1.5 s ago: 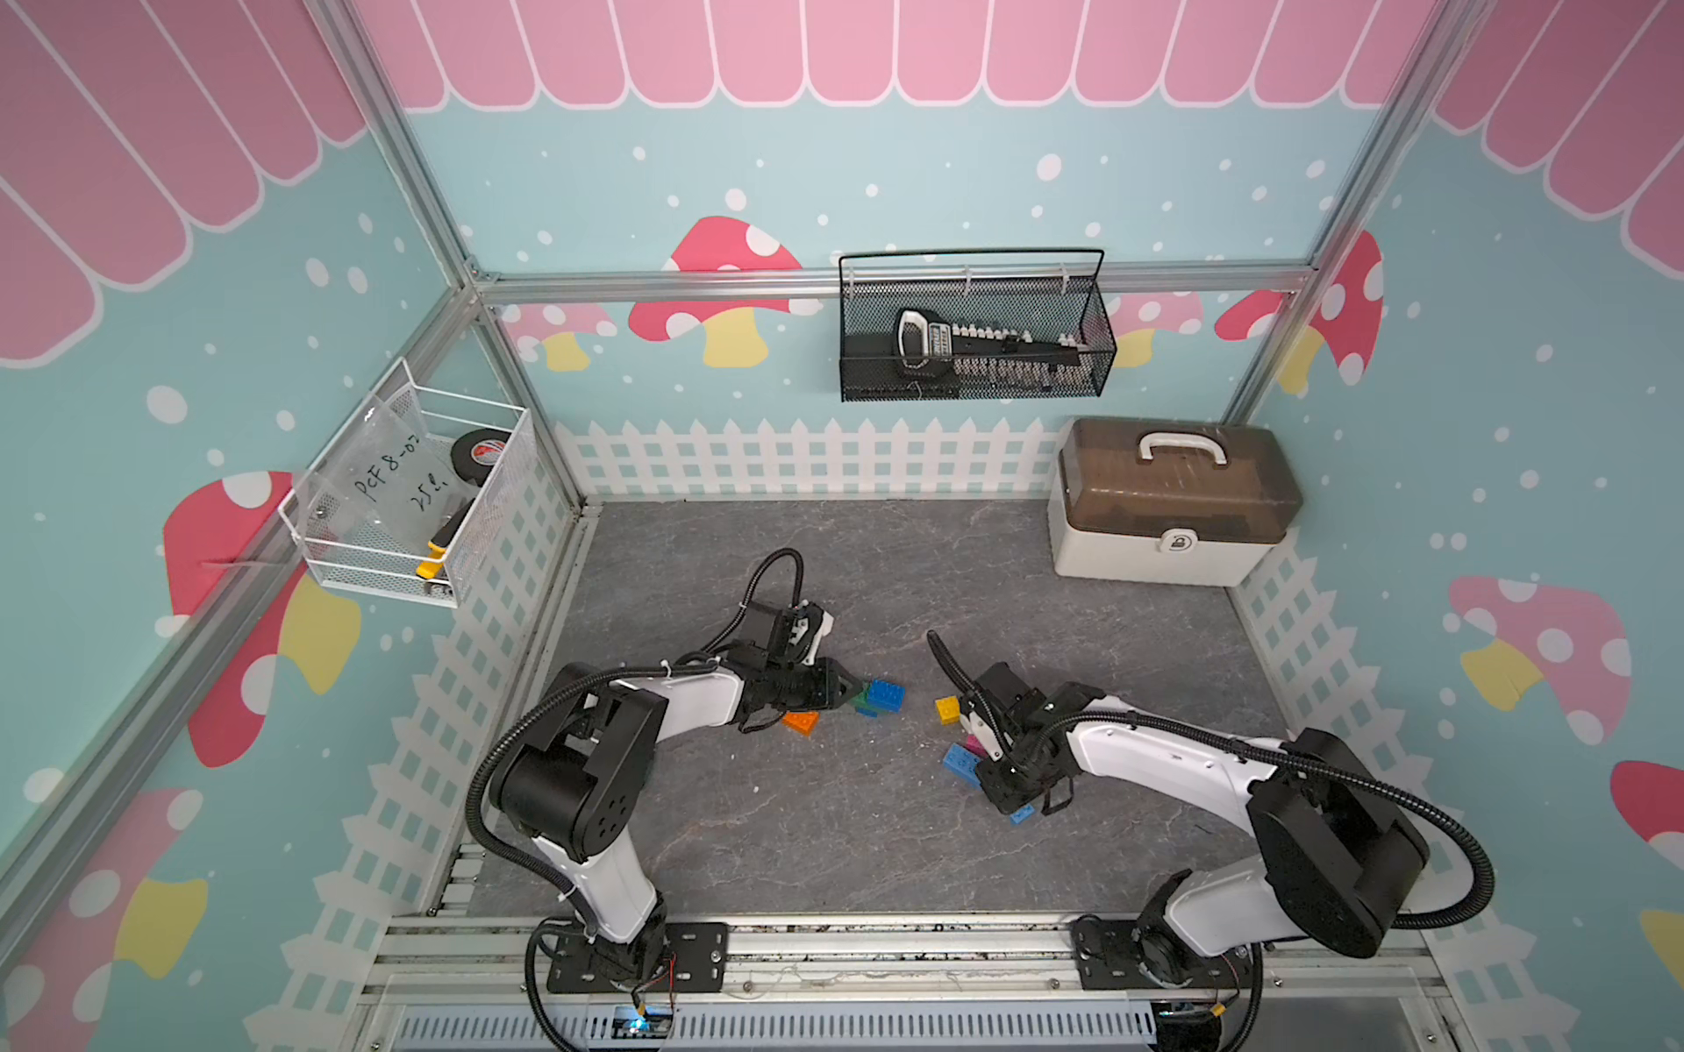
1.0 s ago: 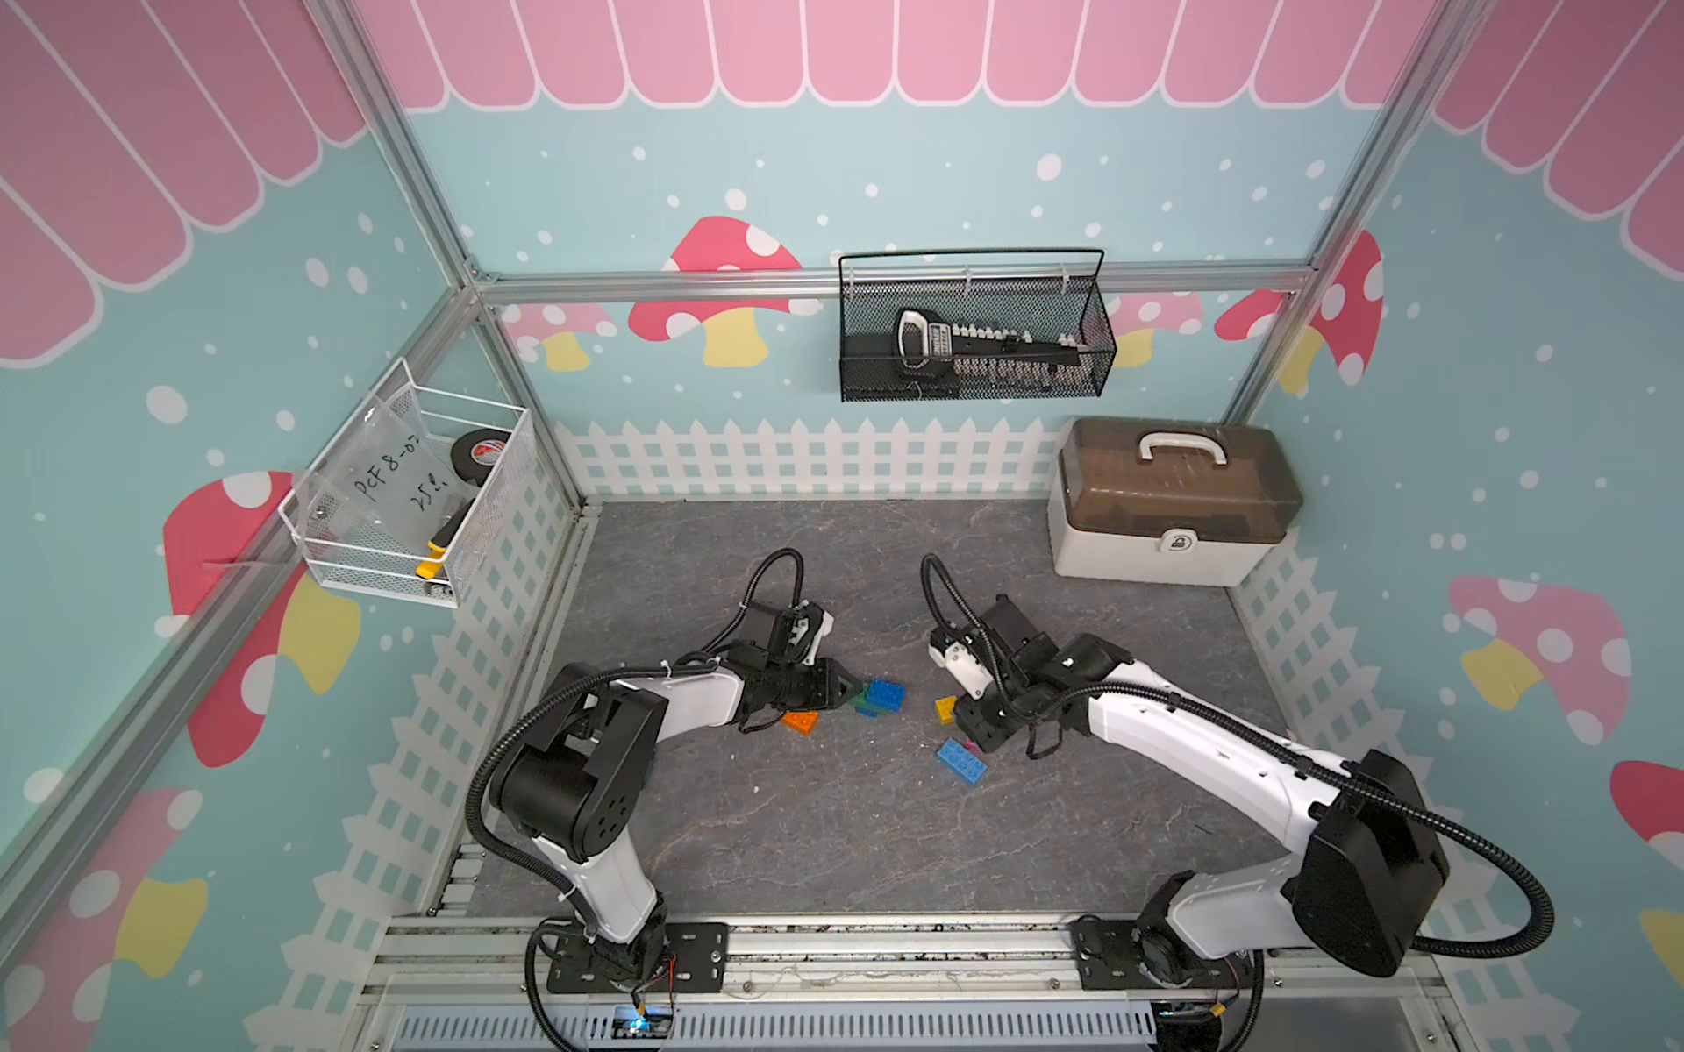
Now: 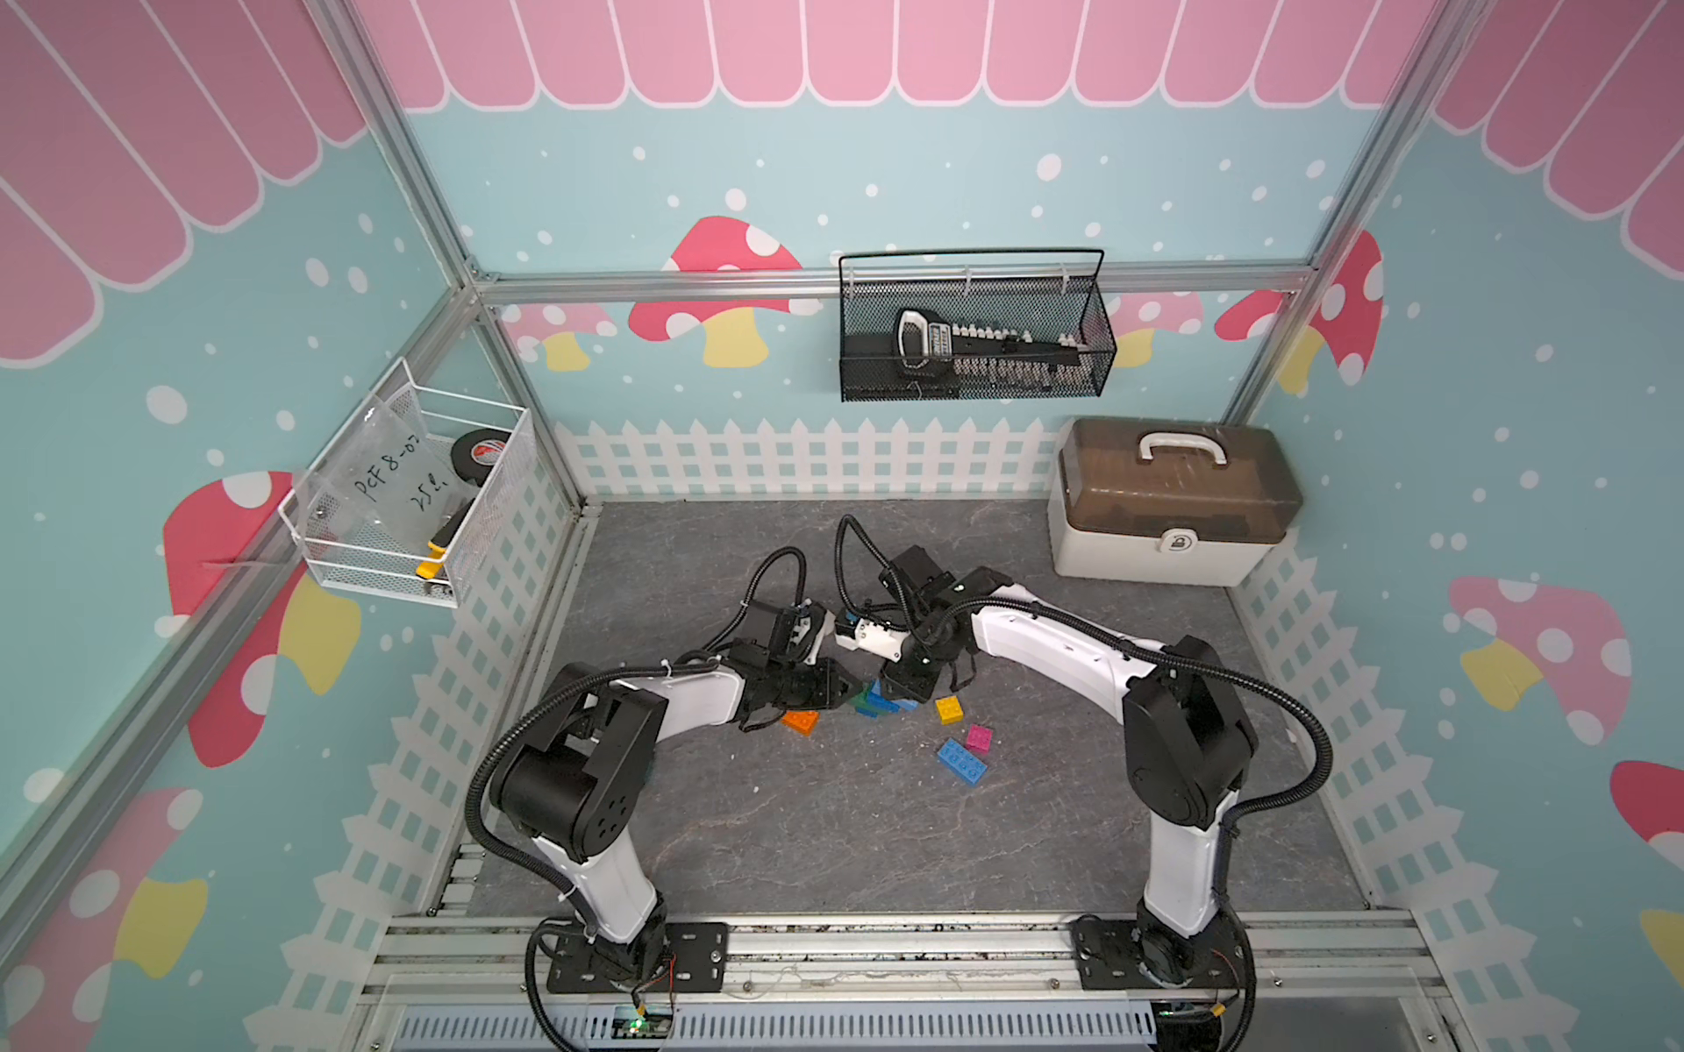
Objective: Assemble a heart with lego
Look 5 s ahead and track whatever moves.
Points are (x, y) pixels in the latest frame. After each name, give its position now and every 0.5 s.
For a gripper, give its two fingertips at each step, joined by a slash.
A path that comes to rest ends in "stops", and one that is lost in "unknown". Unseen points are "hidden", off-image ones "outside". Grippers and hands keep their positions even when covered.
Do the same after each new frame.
yellow lego brick: (950, 710) (950, 710) (950, 710) (950, 710) (950, 710) (950, 710) hidden hidden hidden hidden (891, 678)
robot's right gripper: (887, 694)/(893, 679) (880, 695)/(886, 680) (879, 696)/(886, 681) (879, 697)/(886, 682) (885, 705)/(903, 681) (934, 681)/(968, 655) (938, 712)/(972, 695) (938, 711)/(960, 700) (940, 712)/(954, 704) (906, 652)/(917, 639) (888, 687)/(895, 673)

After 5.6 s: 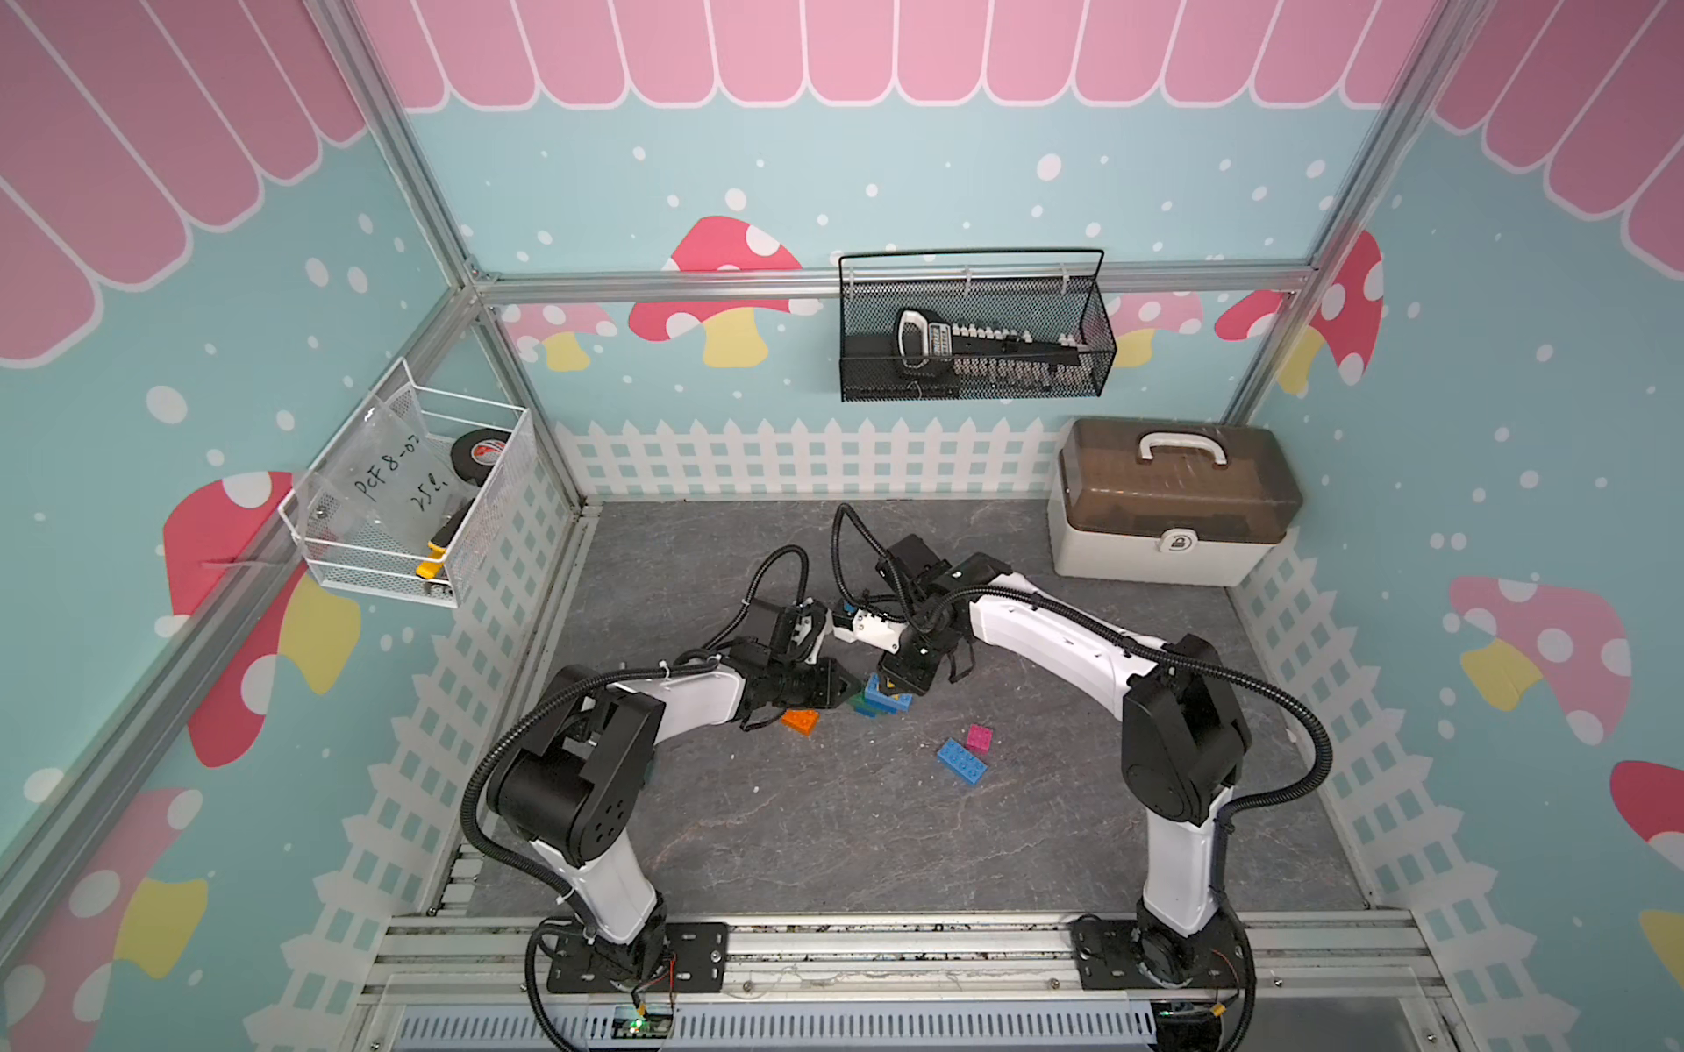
yellow lego brick: (889, 684) (888, 685) (888, 687) (899, 695) (939, 712) (956, 722) (950, 728) (922, 724) (894, 721) (895, 726) hidden
light blue lego brick: (887, 692) (887, 692) (887, 692) (892, 694) (920, 708) (938, 716) (935, 719) (919, 713) (903, 708) (905, 710) hidden
dark blue lego brick: (881, 702) (881, 702) (881, 702) (882, 703) (904, 707) (923, 711) (925, 712) (919, 707) (913, 703) (913, 700) hidden
green lego brick: (863, 700) (863, 700) (863, 700) (867, 699) (890, 699) (909, 702) (914, 701) (919, 696) (923, 692) (922, 683) (924, 676)
robot's left gripper: (847, 689)/(858, 688) (847, 688)/(858, 688) (847, 688)/(858, 688) (844, 688)/(857, 687) (816, 671)/(843, 672) (815, 698)/(841, 702) (863, 703)/(883, 707) (886, 686)/(904, 691) (837, 686)/(881, 699) (870, 709)/(912, 732) (885, 712)/(916, 731)
robot's right gripper: (886, 689)/(893, 675) (886, 690)/(892, 675) (884, 692)/(890, 677) (887, 701)/(904, 677) (921, 652)/(949, 637) (938, 685)/(966, 672) (961, 726)/(989, 712) (937, 739)/(962, 726) (912, 719)/(935, 708) (959, 702)/(983, 692) (971, 707)/(995, 697)

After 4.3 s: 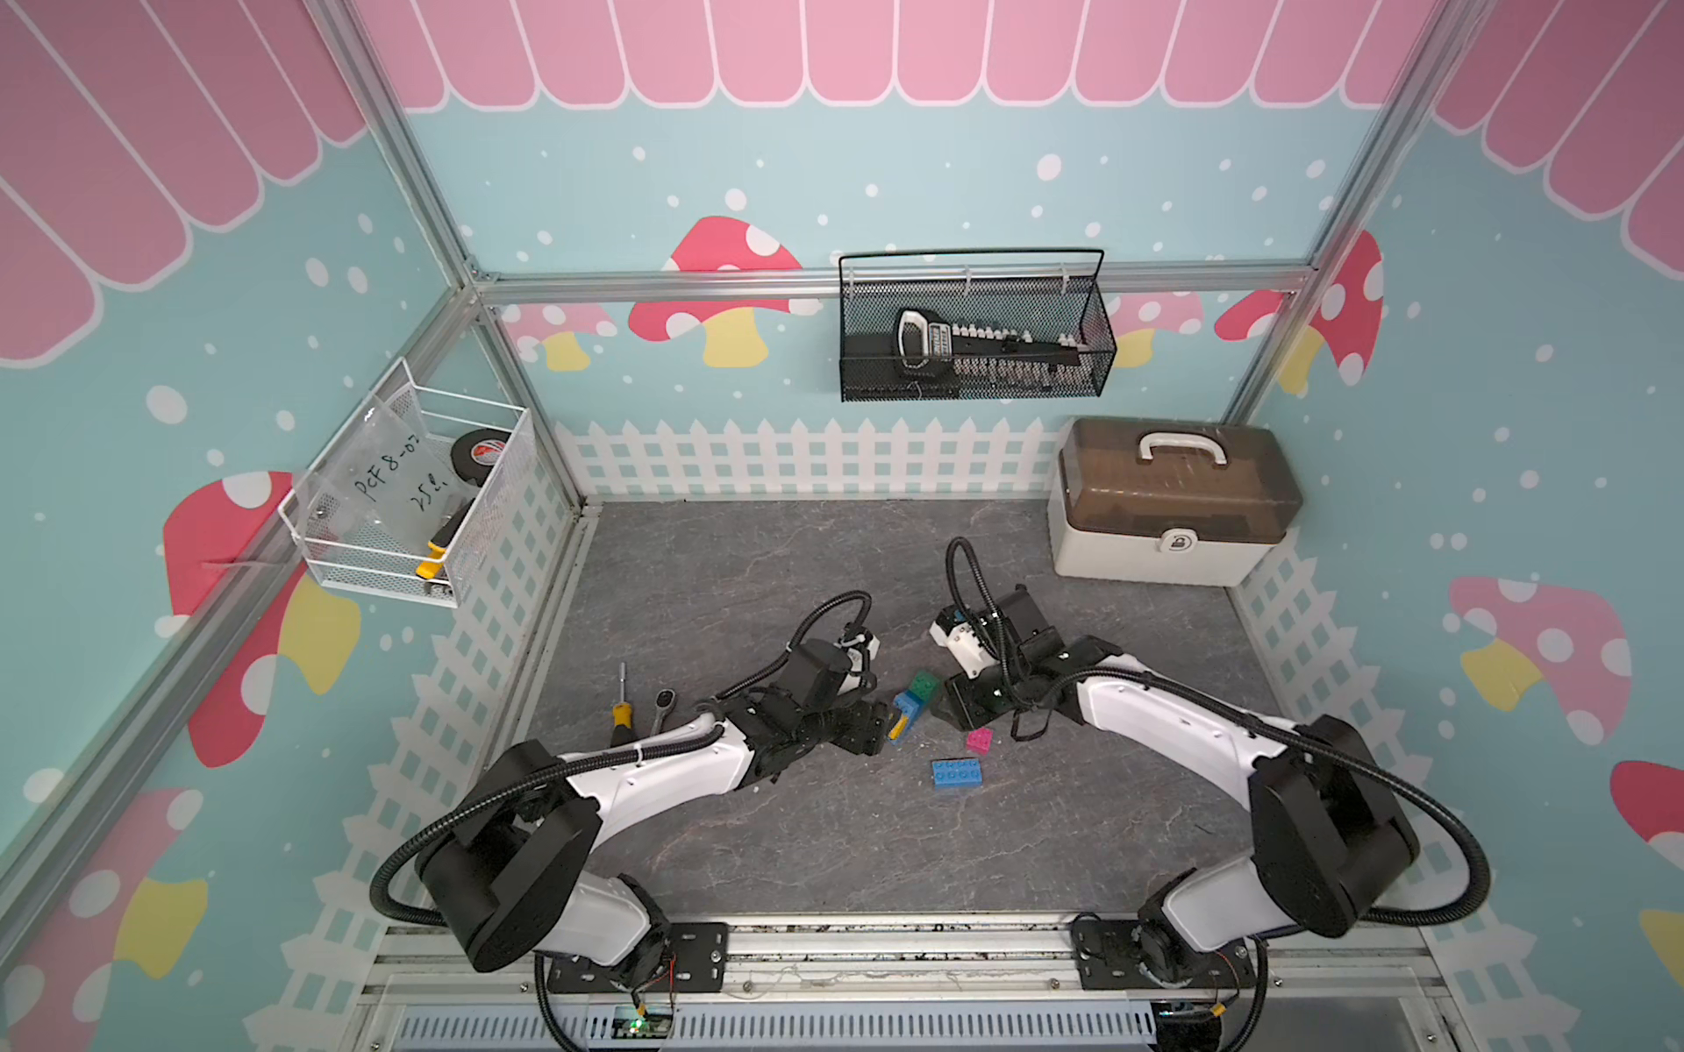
light blue lego brick: (905, 710) hidden hidden hidden (716, 647) (730, 660) (753, 682) (785, 712) (833, 732) (845, 726) (834, 744)
green lego brick: (921, 686) (923, 679) (925, 672) (926, 668) hidden hidden hidden (795, 663) hidden hidden hidden
orange lego brick: hidden hidden hidden hidden (800, 718) (819, 708) (851, 692) (885, 669) (901, 681) (905, 693) (906, 697)
robot's left gripper: (853, 697)/(898, 716) (883, 711)/(915, 731) (893, 708)/(910, 719) (889, 650)/(907, 662) (755, 613)/(776, 618) (698, 635)/(721, 636) (698, 649)/(720, 649) (785, 694)/(804, 702) (841, 711)/(857, 724) (849, 707)/(864, 721) (852, 697)/(877, 723)
robot's right gripper: (933, 708)/(956, 697) (968, 703)/(993, 693) (972, 707)/(996, 697) (970, 713)/(994, 703) (889, 733)/(912, 715) (795, 729)/(825, 694) (795, 727)/(815, 703) (906, 673)/(920, 665) (895, 693)/(907, 686) (901, 704)/(912, 697) (904, 711)/(916, 705)

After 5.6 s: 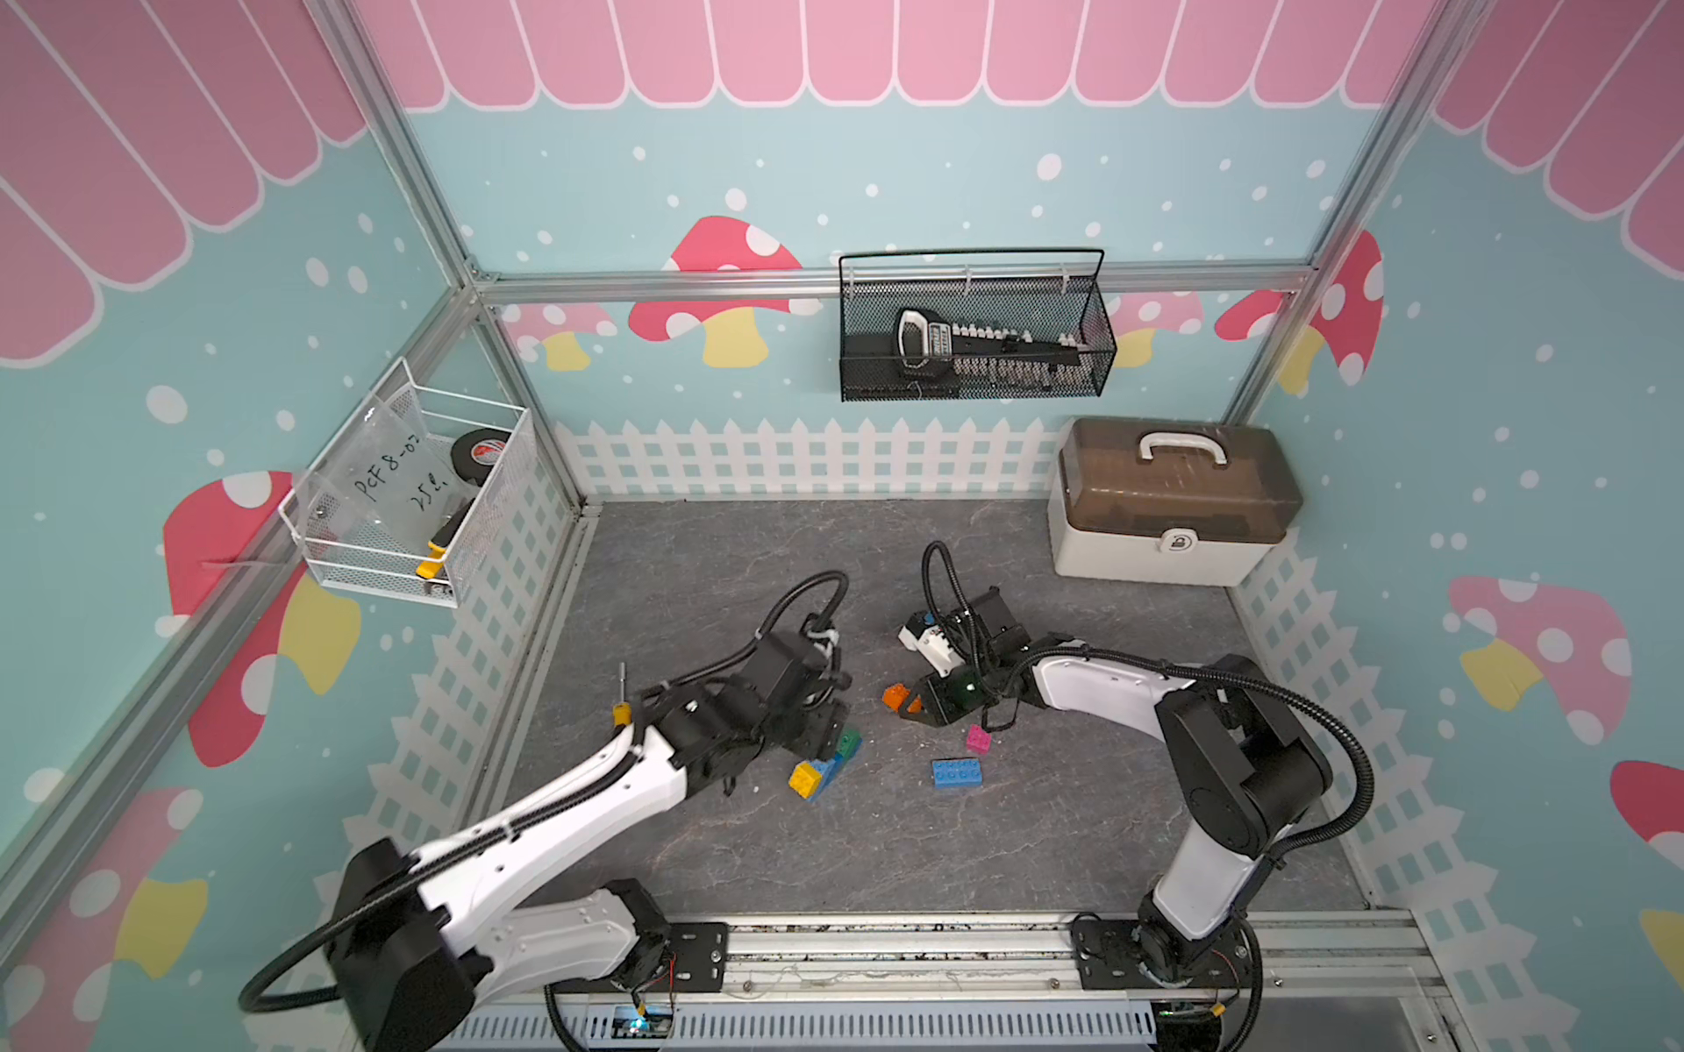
yellow lego brick: (805, 778) (807, 777) (808, 776) (833, 754) (884, 710) hidden hidden hidden hidden hidden hidden
light blue lego brick: (821, 765) (821, 763) (821, 763) (845, 741) (892, 697) hidden hidden hidden hidden hidden hidden
dark blue lego brick: (832, 755) (832, 755) (832, 755) (854, 732) (900, 686) hidden hidden hidden hidden hidden hidden
green lego brick: (842, 742) (842, 742) (842, 742) (864, 719) (908, 679) (907, 710) (906, 740) hidden hidden hidden hidden
orange lego brick: (900, 700) (904, 694) (909, 692) (930, 686) (965, 675) (976, 682) (988, 689) hidden hidden hidden hidden
robot's left gripper: (792, 691)/(844, 716) (785, 750)/(845, 773) (794, 771)/(844, 792) (806, 775)/(825, 782) (889, 701)/(907, 715) (864, 701)/(876, 720) (867, 739)/(877, 758) (874, 735)/(884, 754) (880, 715)/(890, 734) (880, 711)/(890, 729) (876, 681)/(901, 715)
robot's right gripper: (901, 712)/(914, 706) (904, 708)/(917, 702) (912, 705)/(925, 698) (921, 696)/(933, 690) (981, 688)/(997, 682) (1015, 690)/(1032, 686) (998, 699)/(1024, 693) (945, 691)/(963, 690) (924, 705)/(936, 707) stops

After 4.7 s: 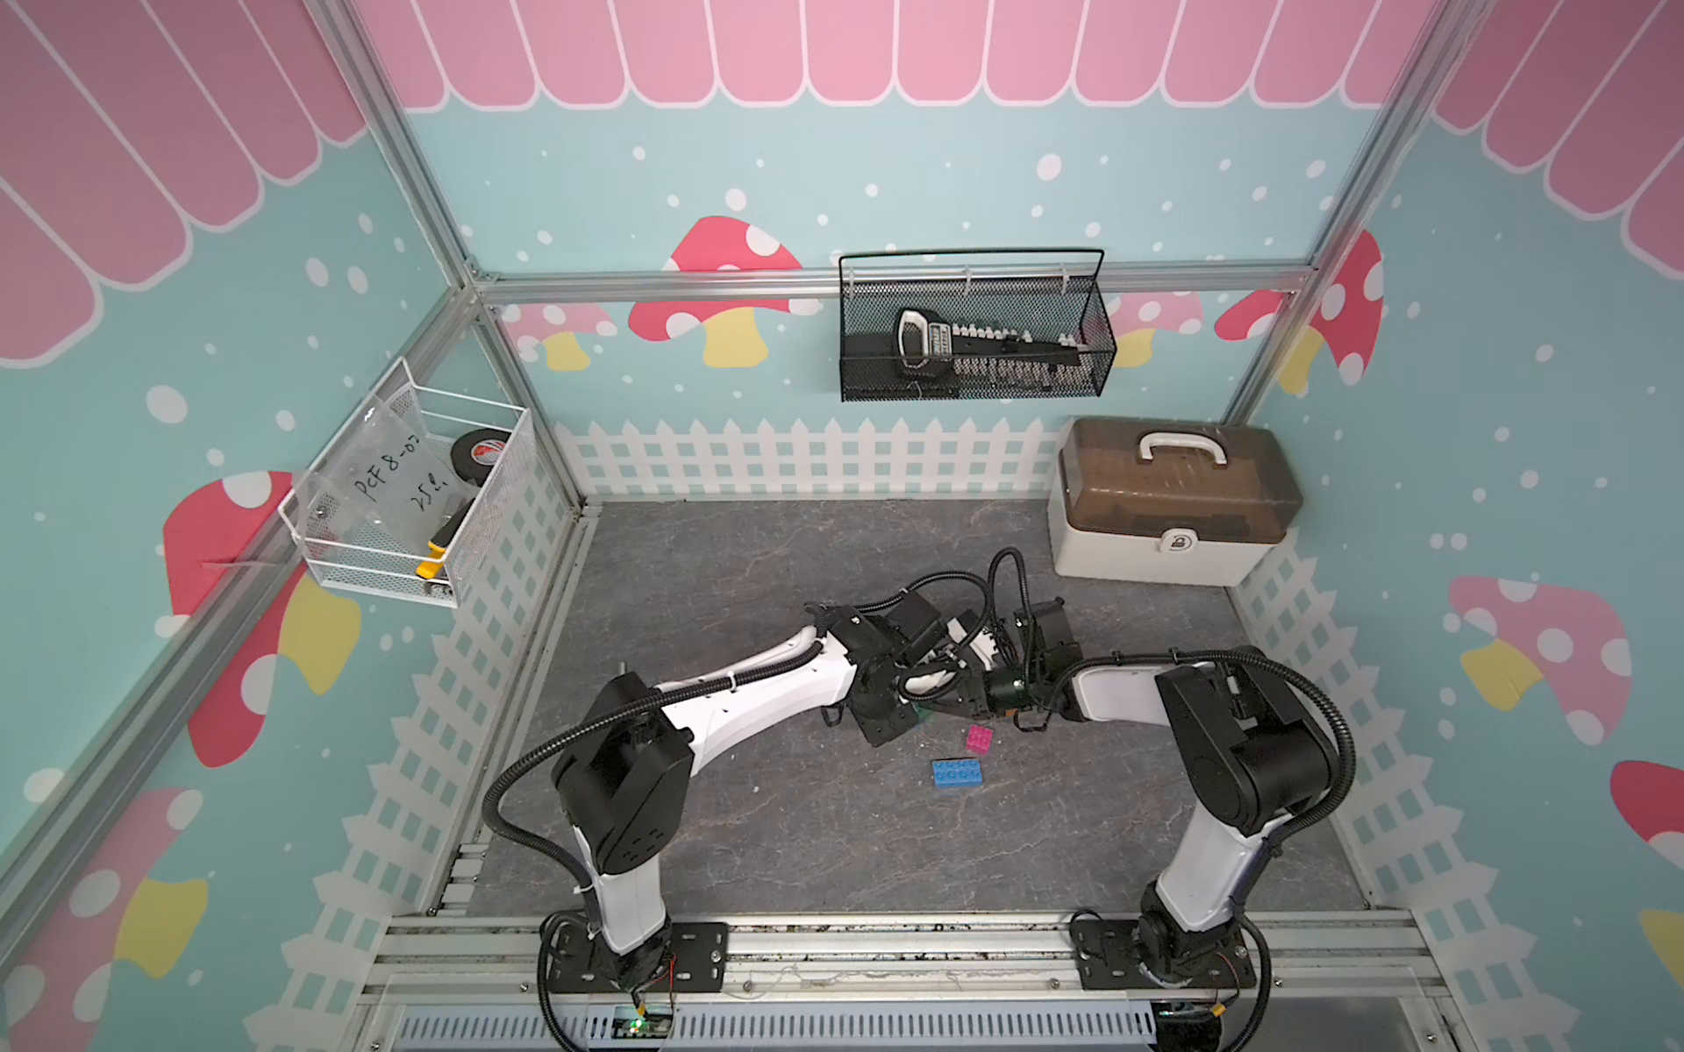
green lego brick: hidden hidden hidden (916, 684) (912, 674) (906, 673) (899, 669) (889, 680) stops
orange lego brick: hidden hidden hidden (1013, 705) (1013, 705) (1013, 705) (1013, 705) (1010, 701) (1008, 697) hidden (963, 689)
robot's left gripper: (879, 706)/(891, 728) (858, 661)/(897, 696) (835, 690)/(879, 710) (845, 675)/(864, 672) (857, 675)/(865, 667) (862, 674)/(869, 667) (857, 671)/(862, 667) (837, 681)/(841, 676) stops
robot's right gripper: (921, 702)/(926, 703) (919, 694)/(925, 695) (922, 692)/(927, 695) (923, 675)/(928, 679) (923, 664)/(928, 668) (914, 663)/(919, 666) (913, 671)/(925, 679) (982, 672)/(1014, 665) (1006, 715)/(1034, 705) (1001, 703)/(1015, 696) (963, 698)/(979, 686)

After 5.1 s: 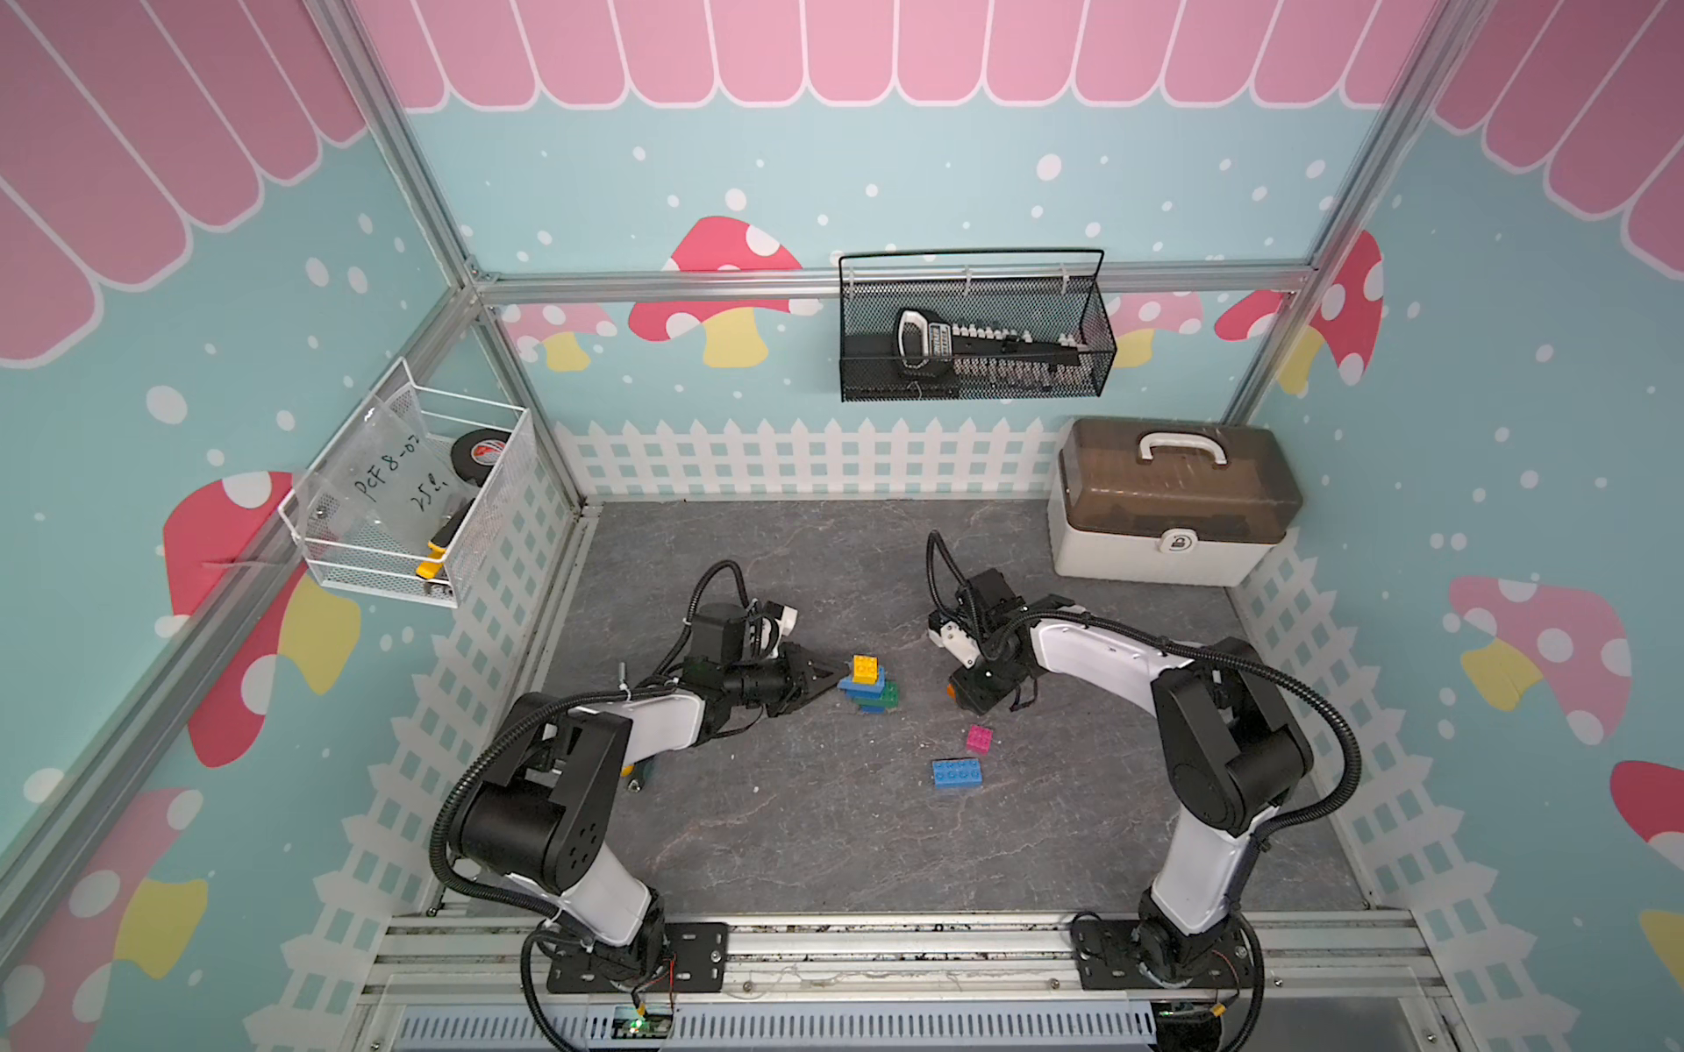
yellow lego brick: (866, 668) (869, 662) (879, 659) (884, 654) (884, 652) stops
light blue lego brick: (863, 681) (867, 677) (876, 673) (881, 667) (881, 665) stops
dark blue lego brick: (871, 694) (875, 692) (884, 689) (889, 682) stops
orange lego brick: (960, 692) hidden (939, 697) (936, 694) (928, 674) stops
robot's left gripper: (841, 679)/(846, 672) (845, 675)/(850, 669) (855, 669)/(861, 663) (864, 659)/(869, 654) (861, 659)/(865, 654) (862, 657)/(866, 651) stops
robot's right gripper: (961, 703)/(981, 687) (952, 697)/(971, 680) (950, 697)/(962, 687) (929, 702)/(939, 690) (921, 673)/(930, 660) (915, 677)/(923, 664) (915, 679)/(923, 665) (917, 676)/(925, 663) (918, 673)/(926, 658) (915, 675)/(924, 660) (928, 685)/(937, 670)

